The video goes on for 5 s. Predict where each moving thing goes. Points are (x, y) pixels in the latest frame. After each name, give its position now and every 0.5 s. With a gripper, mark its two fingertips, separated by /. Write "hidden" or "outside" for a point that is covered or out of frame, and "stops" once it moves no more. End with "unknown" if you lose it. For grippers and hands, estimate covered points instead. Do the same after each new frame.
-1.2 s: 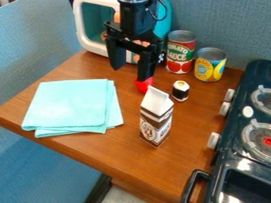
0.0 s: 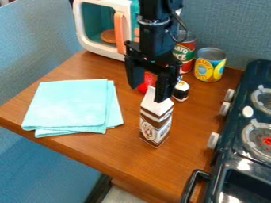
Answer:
brown and white milk carton: (156, 117) (157, 118) (157, 119) (159, 119) (150, 103) (124, 68) (87, 44) (84, 53) (81, 55) (81, 58) (77, 59)
black robot gripper: (135, 86)/(160, 100) (140, 90)/(164, 105) (142, 97)/(167, 111) (145, 99)/(168, 113) (136, 84)/(159, 96) (109, 50)/(130, 60) (73, 27)/(93, 35) (72, 38)/(90, 46) (70, 40)/(89, 47) (68, 43)/(87, 50) (59, 44)/(80, 50)

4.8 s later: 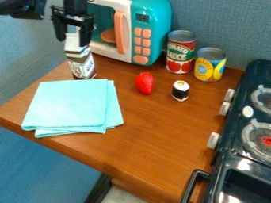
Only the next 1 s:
brown and white milk carton: (80, 58) (73, 60) (73, 60)
black robot gripper: (62, 40)/(83, 46) (56, 46)/(78, 52) (49, 37)/(72, 43)

